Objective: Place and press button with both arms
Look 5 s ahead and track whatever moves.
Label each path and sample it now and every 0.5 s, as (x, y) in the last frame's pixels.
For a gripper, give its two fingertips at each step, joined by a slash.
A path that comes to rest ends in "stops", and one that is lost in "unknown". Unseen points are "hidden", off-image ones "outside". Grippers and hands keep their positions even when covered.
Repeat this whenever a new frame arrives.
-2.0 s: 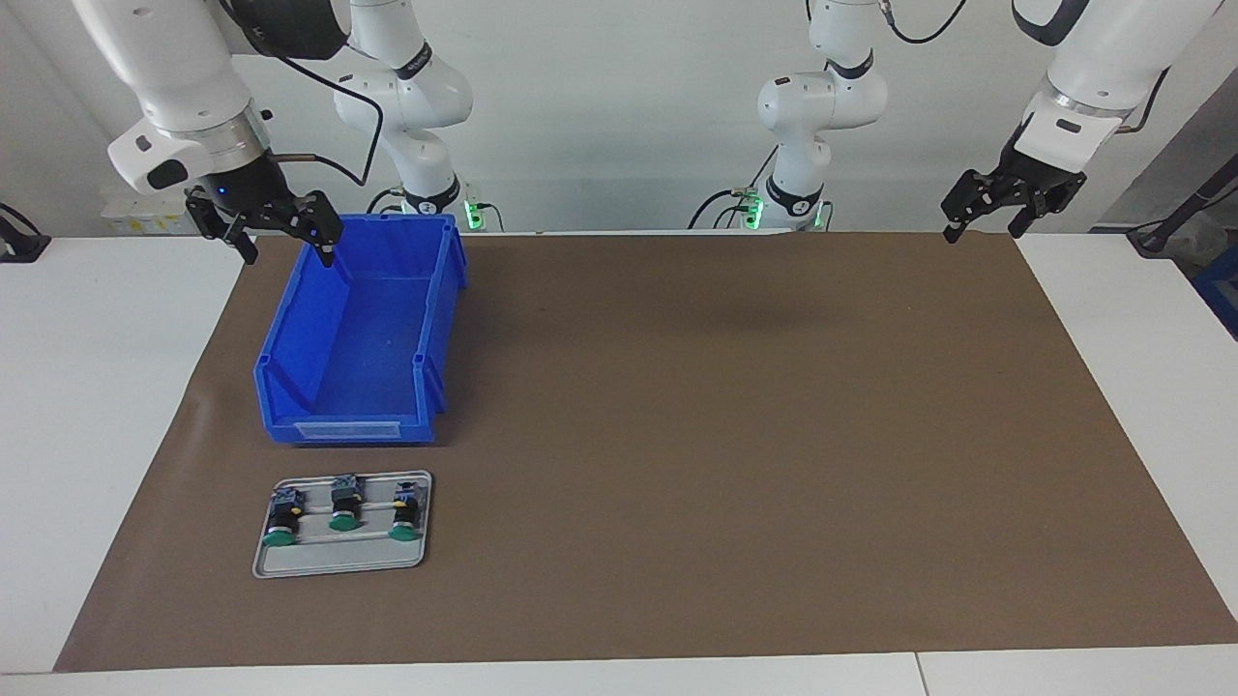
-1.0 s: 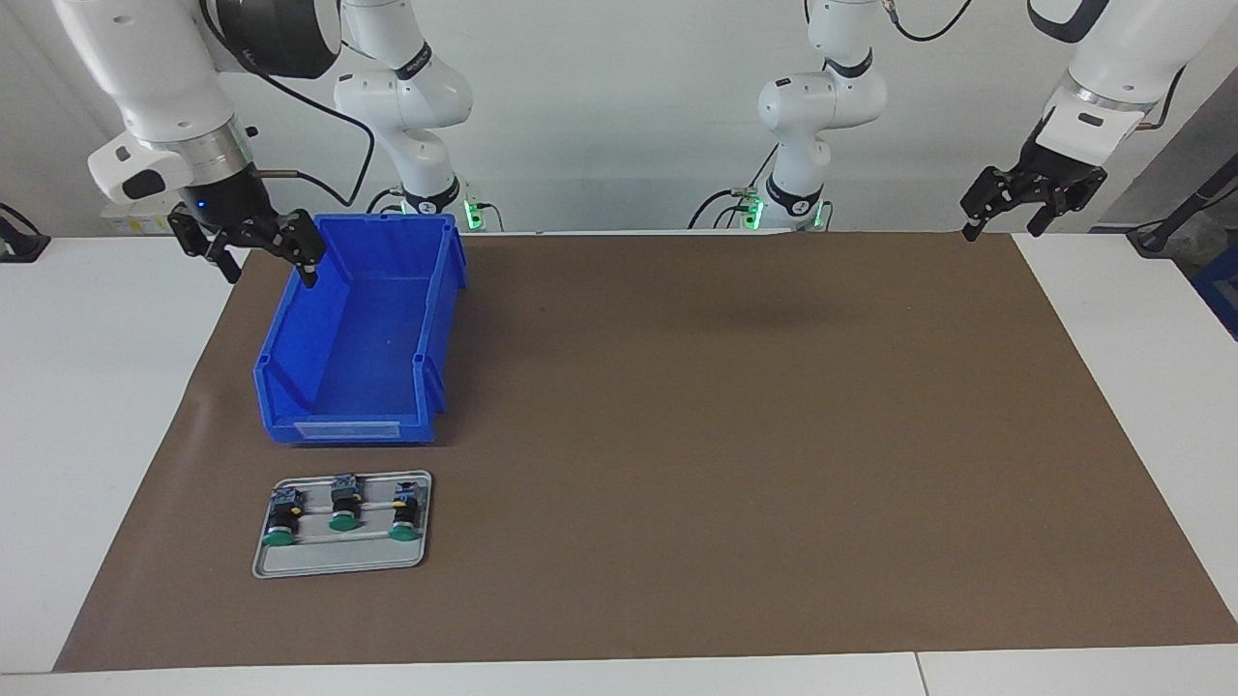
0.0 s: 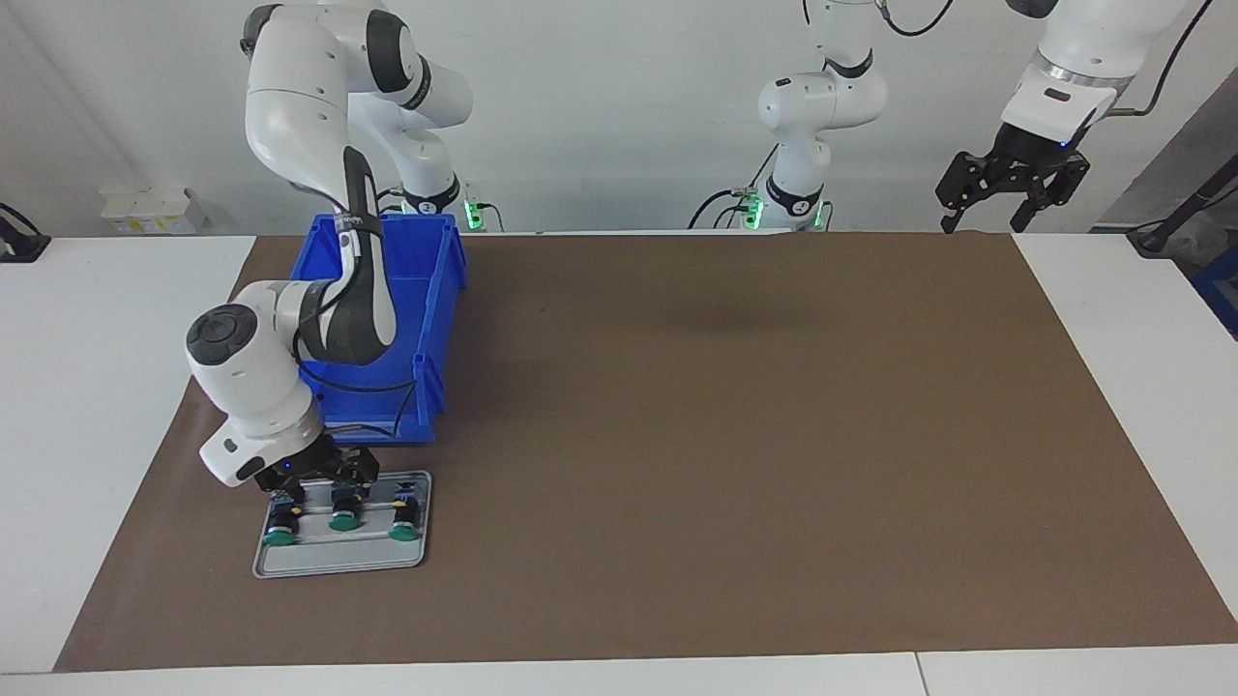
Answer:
green-capped push button: (346, 503) (346, 503) (333, 510) (330, 504) (458, 457) (574, 423) (631, 414) (687, 404) (698, 403) stops
robot's left gripper: (954, 227)/(1019, 225) (951, 260)/(1017, 261) (952, 253)/(1019, 255) (955, 250)/(1022, 250) (955, 250)/(1021, 250) (960, 249)/(1025, 249) (969, 248)/(1034, 247) (968, 247)/(1033, 246) (968, 247)/(1032, 246) (969, 248)/(1032, 247) (921, 280)/(981, 294)
robot's right gripper: (302, 497)/(364, 492) (320, 500)/(361, 497) (324, 506)/(351, 504) (327, 487)/(354, 493) (462, 441)/(481, 457) (607, 395)/(618, 415) (682, 398)/(688, 417) (699, 393)/(706, 410) (698, 393)/(704, 413) (682, 369)/(706, 403) (525, 372)/(570, 401)

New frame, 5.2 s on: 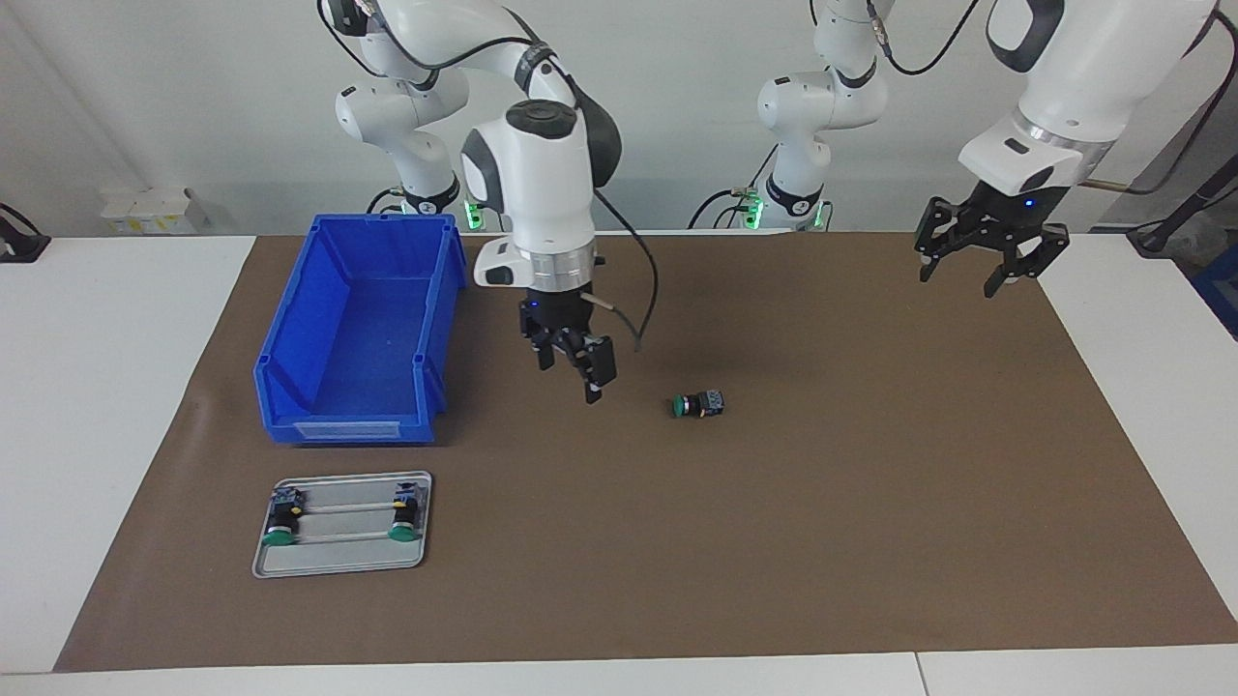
robot's left gripper: (877, 301)/(931, 323) (794, 370)/(827, 400) (736, 395)/(752, 423) (709, 414)/(718, 441) (702, 404)/(708, 433) (711, 380)/(719, 422) (697, 376)/(702, 417) (696, 383)/(702, 423) (696, 394)/(702, 430) (686, 397)/(691, 432) (683, 399)/(688, 430)
robot's right gripper: (440, 375)/(492, 401) (287, 308)/(355, 325) (252, 222)/(328, 229) (262, 235)/(335, 240) stops

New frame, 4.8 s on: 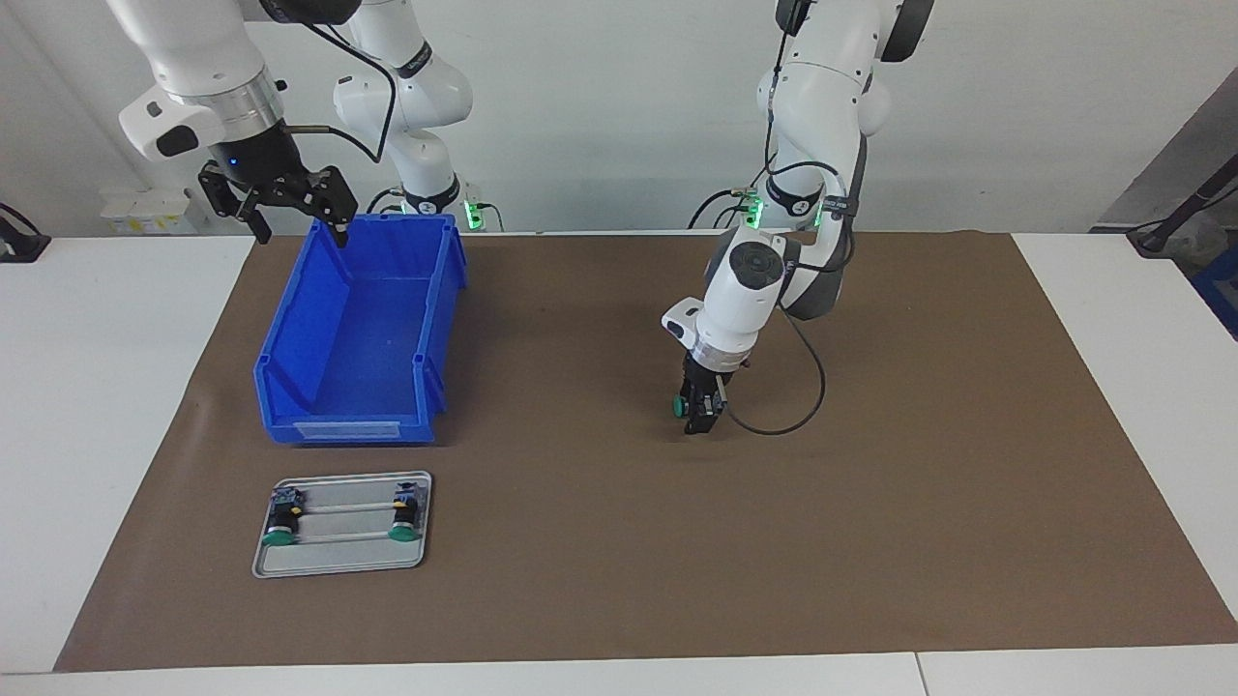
green-capped push button: (698, 404) (698, 406) (700, 408) (700, 408) (745, 418) (787, 413) (791, 413) (784, 419) (771, 426) (758, 433) (764, 434)
robot's left gripper: (683, 398)/(688, 431) (683, 400)/(687, 427) (686, 406)/(688, 422) (687, 407)/(689, 422) (732, 420)/(734, 436) (770, 414)/(773, 430) (781, 409)/(786, 426) (768, 428)/(776, 444) (743, 438)/(754, 455) (740, 436)/(751, 452) (752, 437)/(764, 453)

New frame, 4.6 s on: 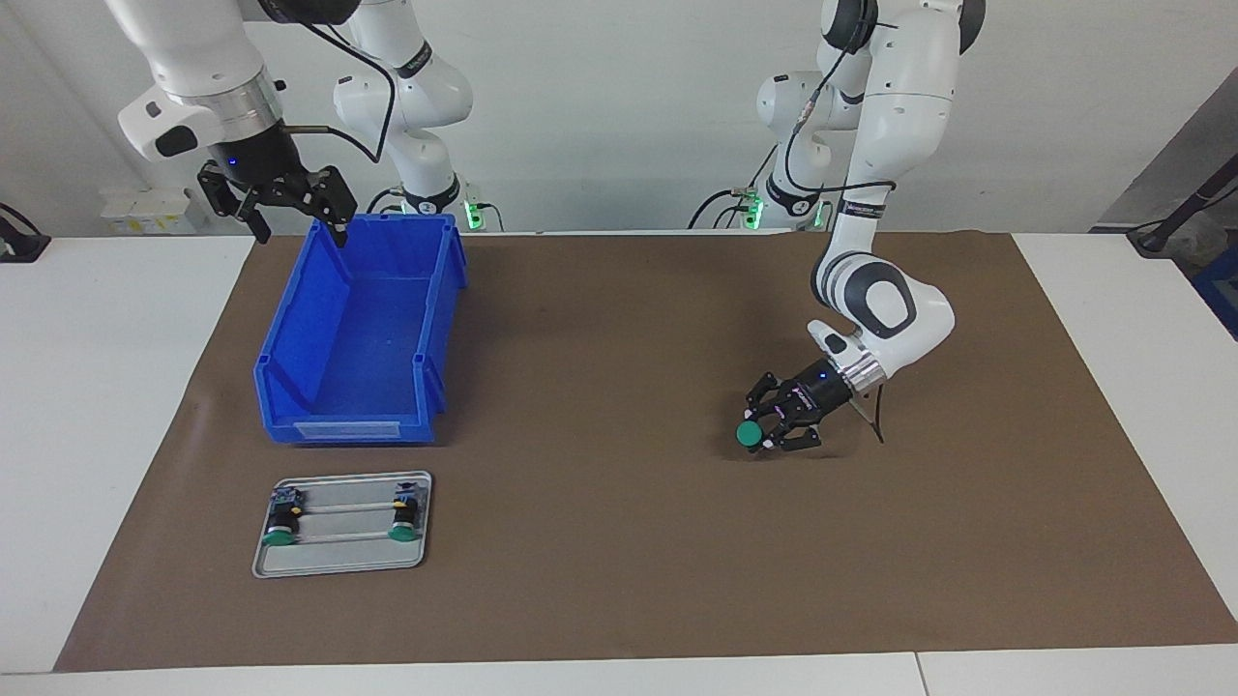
green-capped push button: (754, 435) (768, 434) (781, 432) (777, 434) (741, 446) (734, 451) (739, 451) (745, 452) stops
robot's left gripper: (741, 436)/(752, 452) (751, 438)/(763, 453) (761, 431)/(773, 447) (768, 433)/(780, 449) (726, 447)/(738, 463) (722, 452)/(734, 468) (730, 453)/(742, 469) (733, 452)/(745, 467) stops

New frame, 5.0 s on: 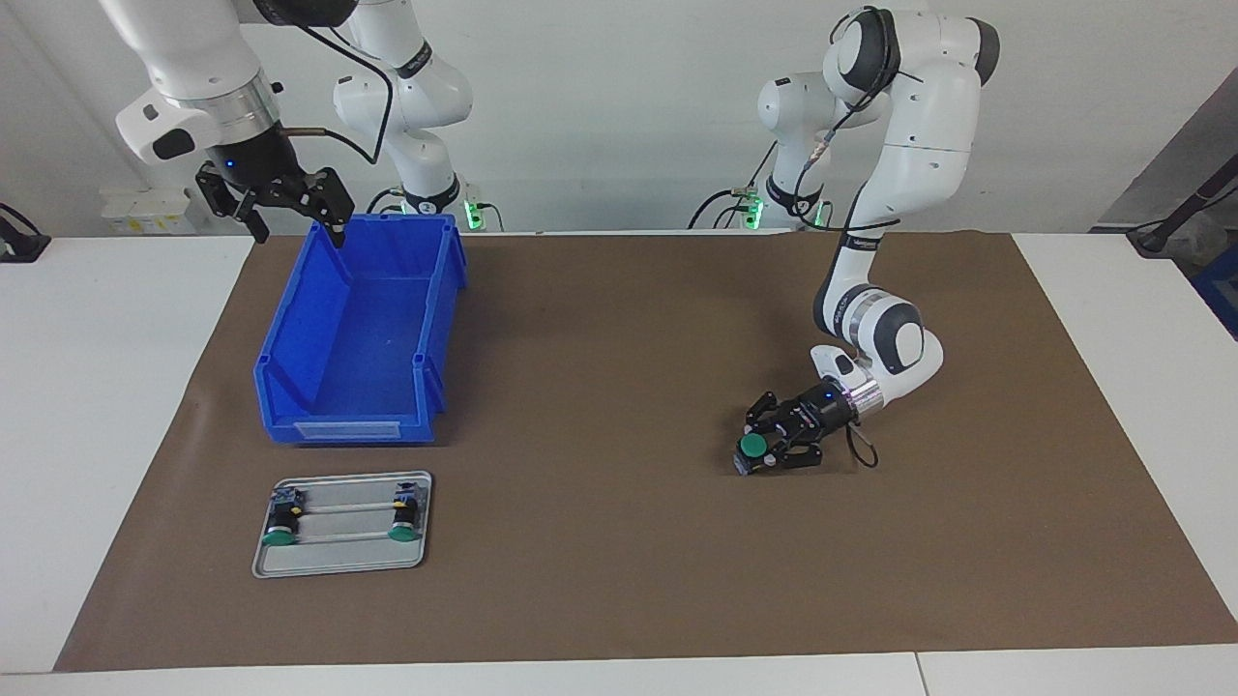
robot's left gripper: (740, 450)/(754, 468) (738, 443)/(760, 473) (741, 444)/(766, 475) (752, 443)/(777, 476) (831, 427)/(854, 461) (946, 405)/(976, 443) (913, 360)/(954, 387) (820, 368)/(861, 373) (810, 406)/(819, 405) (781, 426)/(782, 425) (766, 437)/(766, 437)

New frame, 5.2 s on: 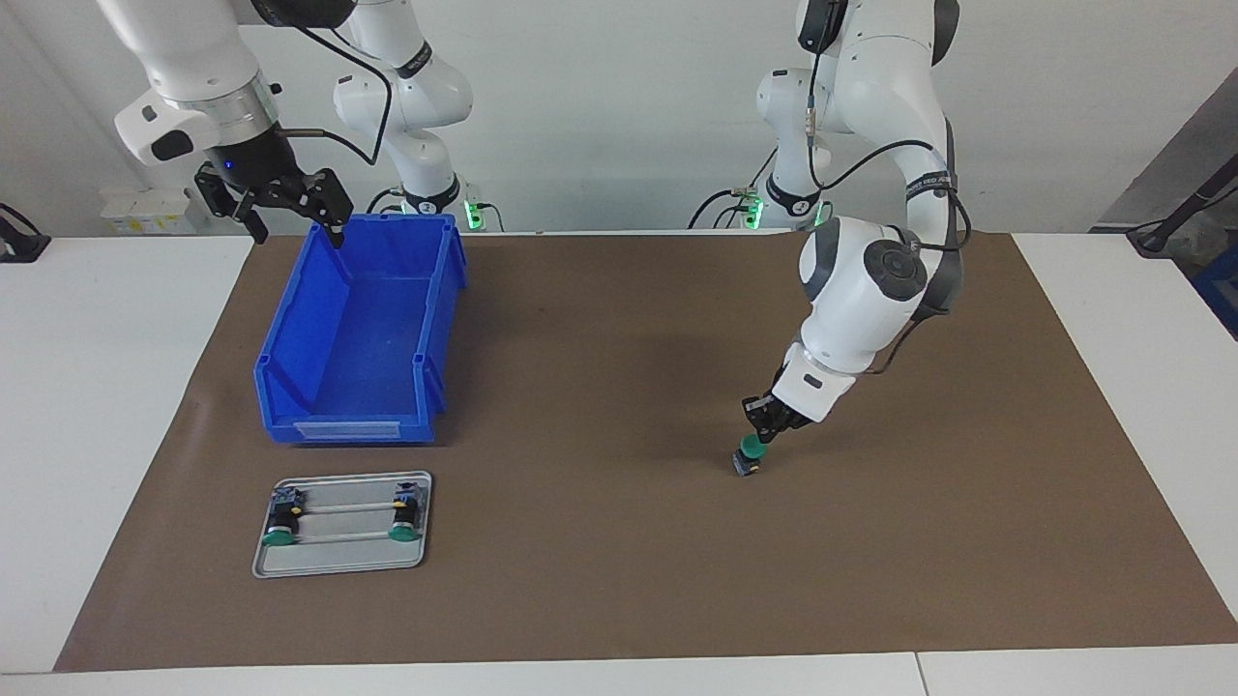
robot's left gripper: (760, 441)/(760, 441) (753, 446)/(753, 446) (753, 449)/(754, 449) (753, 449)/(754, 449) (759, 448)/(760, 448) (782, 435)/(782, 435) (874, 397)/(874, 397) (931, 331)/(934, 331) (903, 291)/(931, 289) (891, 292)/(945, 288) (891, 293)/(947, 289)

